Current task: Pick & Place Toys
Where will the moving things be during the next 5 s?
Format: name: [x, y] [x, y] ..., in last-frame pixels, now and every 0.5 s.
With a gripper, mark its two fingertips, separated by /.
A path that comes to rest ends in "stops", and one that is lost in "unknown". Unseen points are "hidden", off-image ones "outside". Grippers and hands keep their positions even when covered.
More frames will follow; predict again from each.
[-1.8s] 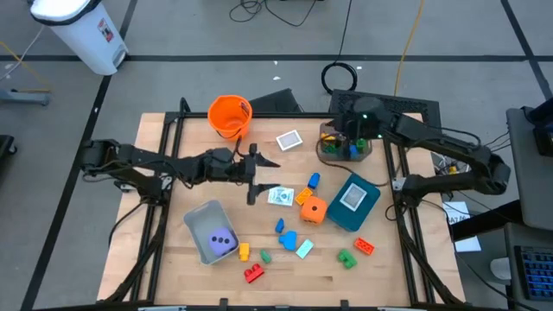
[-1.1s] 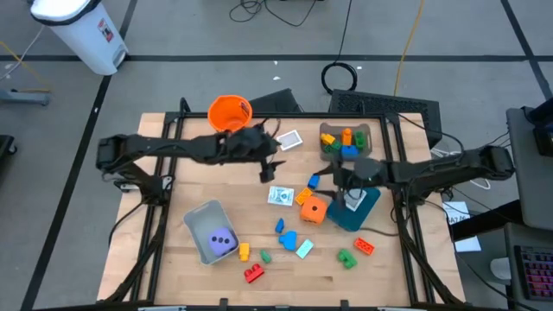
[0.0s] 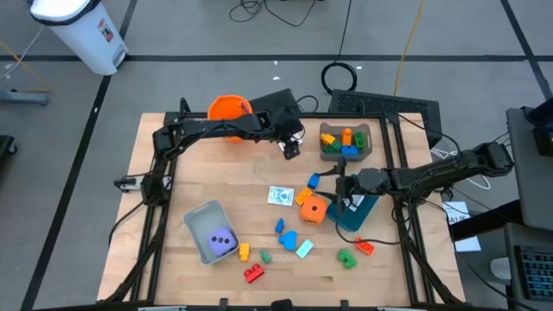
robot's left gripper: [293, 128]/[298, 142] [286, 126]/[294, 141] [289, 131]/[297, 147] [286, 131]/[294, 147] [281, 133]/[289, 149] [281, 134]/[289, 150] [281, 134]/[289, 150] [281, 134]/[289, 151] [281, 134]/[288, 150] [282, 135]/[286, 146] [282, 134]/[286, 142]

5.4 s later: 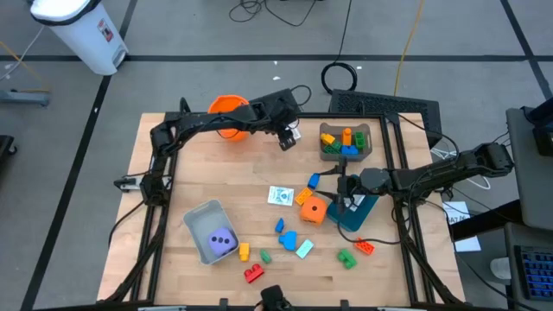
white card box with grey back: [289, 134] [289, 134] [289, 136] [288, 136] [284, 142] [278, 156] [274, 160] stops
robot's left gripper: [287, 123]/[292, 132] [280, 115]/[285, 123] [283, 123]/[288, 132] [278, 133]/[282, 142] [267, 139]/[270, 149] [267, 159]/[267, 169] [271, 153]/[273, 164] [268, 141]/[278, 156] [268, 145]/[280, 161] [269, 153]/[280, 168] [267, 155]/[278, 170]

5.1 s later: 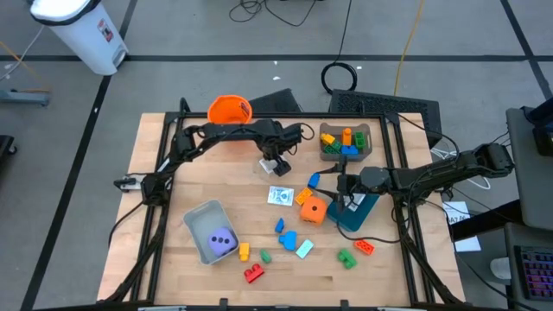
white card box with grey back: [271, 162] [271, 162] [271, 162] [272, 162] [258, 154] [260, 147] hidden hidden hidden hidden [289, 142]
robot's left gripper: [267, 155]/[277, 170] [268, 154]/[278, 169] [268, 156]/[277, 172] [269, 159]/[276, 172] [256, 148]/[262, 163] [263, 134]/[269, 152] [283, 133]/[286, 153] [292, 138]/[293, 157] [294, 140]/[294, 160] [294, 139]/[294, 160] [282, 133]/[284, 157]
robot's right gripper: [315, 189]/[316, 173] [315, 189]/[316, 173] [315, 189]/[316, 173] [315, 189]/[316, 173] [315, 188]/[316, 172] [313, 177]/[316, 162] [315, 153]/[316, 146] [302, 154]/[303, 150] [296, 151]/[297, 147] [297, 150]/[297, 149] [300, 147]/[300, 145]

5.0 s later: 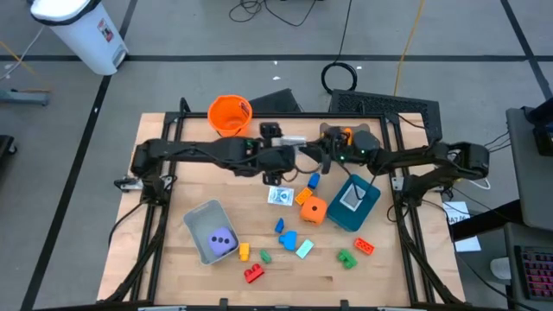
white card box with grey back: [289, 142] [310, 147] [333, 152] [353, 142] [363, 144] [352, 184] [354, 197] [350, 198] stops
robot's left gripper: [282, 133]/[284, 157] [253, 122]/[263, 146] [257, 135]/[266, 157] [263, 148]/[270, 169] [267, 147]/[274, 168] [267, 147]/[274, 168] [270, 152]/[277, 173] stops
robot's right gripper: [300, 147]/[300, 145] [316, 155]/[317, 151] [339, 160]/[340, 157] [363, 145]/[366, 142] [370, 151]/[372, 146] [363, 189]/[363, 185] [363, 196]/[363, 192] [356, 197]/[356, 194] [352, 190]/[353, 188] stops

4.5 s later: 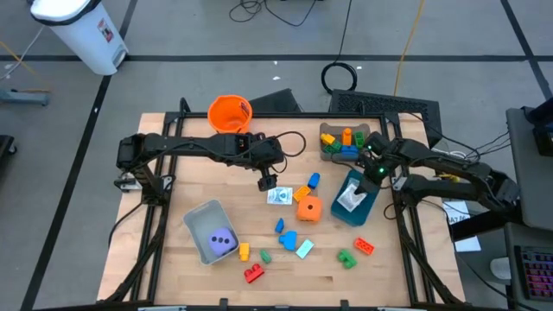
robot's left gripper: [273, 153]/[278, 175] [274, 153]/[279, 174] [274, 153]/[279, 174] [275, 156]/[277, 178] [288, 164]/[289, 184] [307, 177]/[308, 201] [305, 191]/[306, 217] stops
robot's right gripper: [354, 193]/[355, 191] [353, 192]/[354, 190] [348, 186]/[350, 182] [329, 143]/[327, 134] [329, 165]/[324, 155] [326, 200]/[322, 190] stops

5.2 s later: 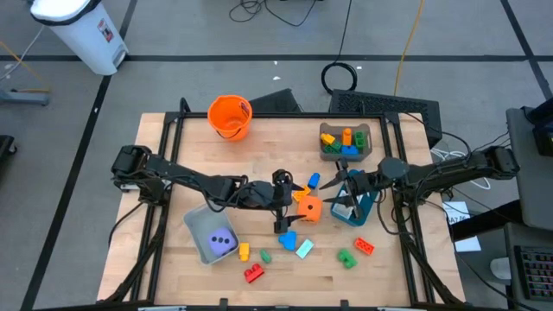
robot's left gripper: [305, 190]/[307, 215] [305, 190]/[307, 215] [305, 190]/[307, 215] [309, 188]/[312, 214] [309, 188]/[311, 214] [307, 180]/[309, 206] [306, 168]/[310, 193] [306, 167]/[309, 192] [304, 159]/[307, 183] [301, 161]/[303, 185] [301, 165]/[303, 189]
robot's right gripper: [324, 200]/[321, 189] [317, 200]/[316, 189] [312, 223]/[309, 212] [327, 235]/[324, 226] [352, 253]/[351, 245] [358, 264]/[359, 256] [364, 259]/[368, 251] [373, 252]/[377, 244] [366, 247]/[371, 238] [361, 251]/[371, 235] [363, 251]/[373, 234]

